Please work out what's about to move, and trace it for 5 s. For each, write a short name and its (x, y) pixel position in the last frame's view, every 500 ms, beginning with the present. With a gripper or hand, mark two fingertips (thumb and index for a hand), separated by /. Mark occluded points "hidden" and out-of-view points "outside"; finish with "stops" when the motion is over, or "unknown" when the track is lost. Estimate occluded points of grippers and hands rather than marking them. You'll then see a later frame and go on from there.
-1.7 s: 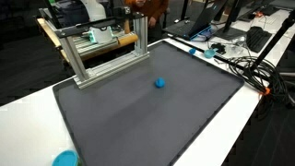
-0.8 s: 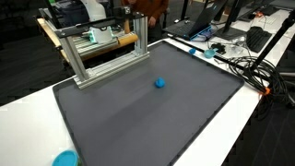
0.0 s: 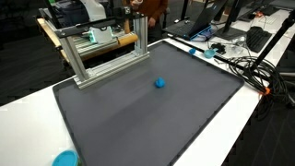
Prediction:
hand on the left: (136, 3)/(137, 6) (133, 1)/(133, 3) (131, 1)/(132, 3) (130, 1)/(131, 3) stops
gripper: (129, 4)/(144, 1) (122, 5)/(138, 4) (117, 5)/(134, 4) (118, 5)/(134, 4) (118, 5)/(134, 4) (117, 7)/(133, 6) (118, 11)/(133, 9) (118, 12)/(133, 9) (118, 12)/(133, 9) (119, 14)/(133, 12) (119, 15)/(133, 14)

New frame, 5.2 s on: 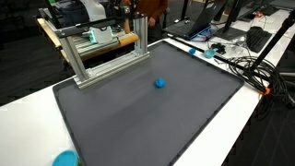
wooden roller: (128, 36) (127, 36) (127, 36) (127, 36) (129, 36) (129, 36) (128, 36) (127, 36) (128, 36) (135, 36) (145, 42)
hand on the left: (129, 1)/(130, 3) (129, 1)/(130, 3) (129, 1)/(130, 3) (131, 1)/(131, 3) (135, 1)/(136, 3) (136, 1)/(137, 4) (137, 2)/(137, 5) (137, 2)/(137, 5) (140, 3)/(140, 6) (145, 7)/(145, 10) (139, 7)/(140, 10)
gripper: (120, 15)/(132, 14) (119, 15)/(132, 14) (119, 16)/(131, 14) (117, 13)/(131, 11) (119, 13)/(128, 12) (117, 12)/(131, 10) (120, 13)/(128, 12) (120, 14)/(128, 13) (121, 14)/(128, 13) (129, 12)/(137, 11) (143, 19)/(151, 17)

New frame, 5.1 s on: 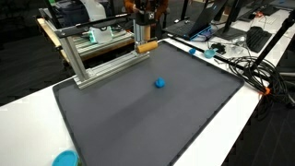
wooden roller: (147, 43) (149, 47) (157, 55) (162, 65) (161, 68) (162, 72) (161, 72) (160, 74) (160, 67) (160, 66) (161, 68)
hand on the left: (138, 7)/(139, 10) (136, 4)/(137, 7) (139, 6)/(139, 9) (141, 3)/(142, 5) (141, 5)/(142, 7) (139, 7)/(140, 10) (139, 9)/(140, 12) (139, 6)/(140, 9) (142, 3)/(143, 5) (143, 3)/(144, 6) (143, 6)/(143, 8)
gripper: (144, 20)/(151, 19) (144, 24)/(152, 23) (154, 33)/(164, 32) (159, 43)/(169, 43) (158, 48)/(168, 47) (159, 52)/(168, 51) (159, 53)/(168, 52) (159, 56)/(168, 56) (156, 48)/(166, 47) (155, 46)/(165, 45) (156, 50)/(166, 49)

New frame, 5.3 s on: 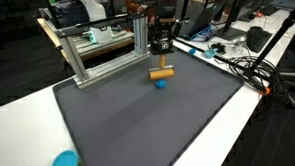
wooden roller: (161, 70) (161, 72) (162, 74) (164, 77) (164, 77) (164, 78) (164, 78) (164, 78) (164, 79) stops
hand on the left: (143, 7)/(143, 10) (140, 10)/(141, 12) outside outside (141, 2)/(142, 5) (138, 6)/(139, 9) (137, 10)/(138, 12) (137, 12)/(138, 14) stops
gripper: (158, 49)/(168, 48) (158, 53)/(167, 52) (161, 56)/(170, 55) (162, 58)/(171, 57) (162, 58)/(171, 58) (162, 59)/(172, 59) (161, 61)/(170, 60) (161, 61)/(171, 61) (161, 63)/(171, 62) stops

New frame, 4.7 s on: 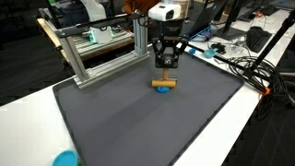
wooden roller: (165, 81) (165, 81) (164, 81) (164, 82) (164, 82) (164, 83) (164, 83) (164, 83) (164, 84) (165, 85) (166, 87)
hand on the left: (136, 12)/(136, 15) (136, 12)/(136, 14) (136, 11)/(136, 14) (136, 10)/(136, 12) (136, 8)/(136, 11) (135, 9)/(136, 12) (134, 11)/(135, 14) (132, 12)/(133, 14) (136, 5)/(137, 8) (137, 7)/(137, 10) (136, 8)/(137, 11)

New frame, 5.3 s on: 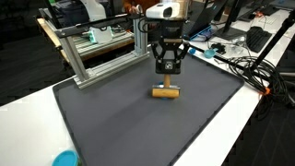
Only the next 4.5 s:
wooden roller: (166, 89) (170, 96) (173, 91) (183, 74) (184, 66) (174, 69) (169, 73) (168, 76) (169, 80) (169, 82)
gripper: (163, 68)/(174, 69) (162, 75)/(173, 75) (166, 69)/(178, 67) (174, 47)/(185, 43) (178, 40)/(188, 35) (169, 45)/(174, 41) (166, 49)/(170, 45) (168, 55)/(169, 51) (169, 59)/(169, 55) (170, 63)/(170, 58)

